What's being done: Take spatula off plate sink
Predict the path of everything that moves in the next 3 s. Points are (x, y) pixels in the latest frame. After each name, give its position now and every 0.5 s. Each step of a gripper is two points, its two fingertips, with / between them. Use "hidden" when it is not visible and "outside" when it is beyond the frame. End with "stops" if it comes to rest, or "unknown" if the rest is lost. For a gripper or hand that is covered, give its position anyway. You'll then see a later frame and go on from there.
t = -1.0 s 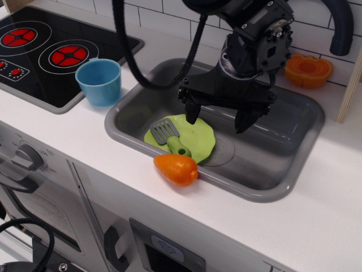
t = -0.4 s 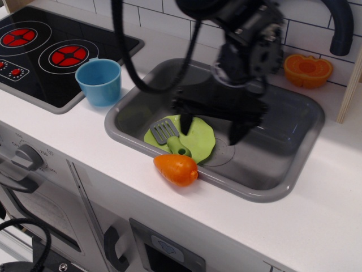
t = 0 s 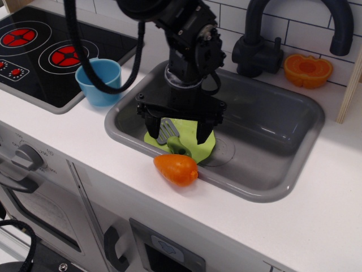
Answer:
green-handled gray spatula: (171, 138) (171, 138) (176, 138) (184, 131) (222, 122) (237, 148) (240, 153)
black robot gripper: (154, 138)/(200, 144) (156, 149)/(201, 157) (169, 154)/(197, 158) (177, 148)/(198, 150) (213, 136)/(234, 138) (228, 155)/(256, 157) (224, 137)/(273, 141)

